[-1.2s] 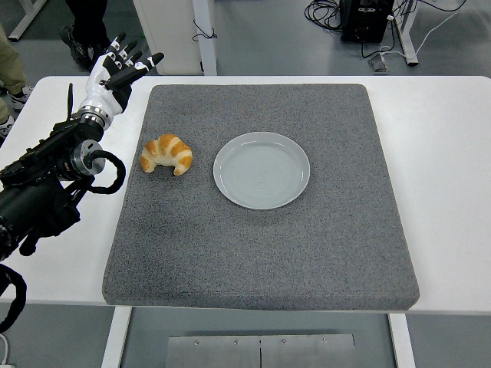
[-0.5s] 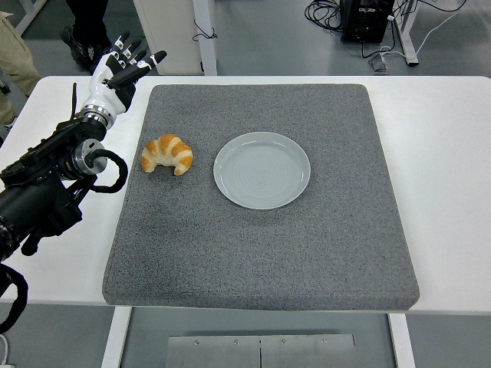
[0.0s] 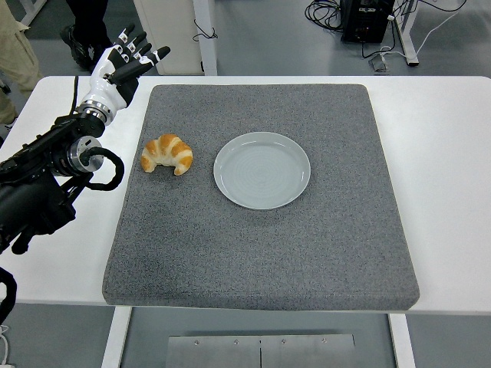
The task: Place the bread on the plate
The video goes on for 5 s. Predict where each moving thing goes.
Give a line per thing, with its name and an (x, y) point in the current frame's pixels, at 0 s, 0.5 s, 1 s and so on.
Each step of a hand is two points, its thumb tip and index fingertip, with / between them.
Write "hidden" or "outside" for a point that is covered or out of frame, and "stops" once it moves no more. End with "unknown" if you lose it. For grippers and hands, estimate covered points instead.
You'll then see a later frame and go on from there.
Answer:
croissant: (166, 153) (166, 153) (166, 153) (166, 153) (166, 153) (167, 153) (168, 153) (170, 147) (172, 123) (189, 76) (235, 66)
white and black robot hand: (169, 49)/(134, 25) (174, 75)/(144, 34) (180, 119)/(166, 52) (163, 151)/(165, 83) (155, 160)/(166, 95) (168, 168)/(181, 107) (175, 169)/(187, 113) (174, 162)/(187, 122) (177, 137)/(189, 111) (193, 92)/(209, 62) (236, 82)/(258, 53)

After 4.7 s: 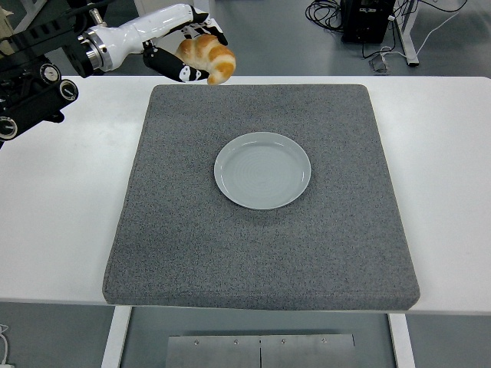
croissant: (206, 58) (258, 72) (276, 116) (285, 159) (273, 160) stops
white and black robot hand: (209, 75)/(226, 44) (258, 88)/(282, 61) (274, 130)/(299, 109) (283, 171)/(308, 153) (273, 173)/(295, 155) (270, 175)/(291, 156) (268, 172)/(296, 139) (269, 160)/(307, 109) (267, 114)/(293, 41) (252, 52)/(236, 0) (211, 10)/(173, 0)

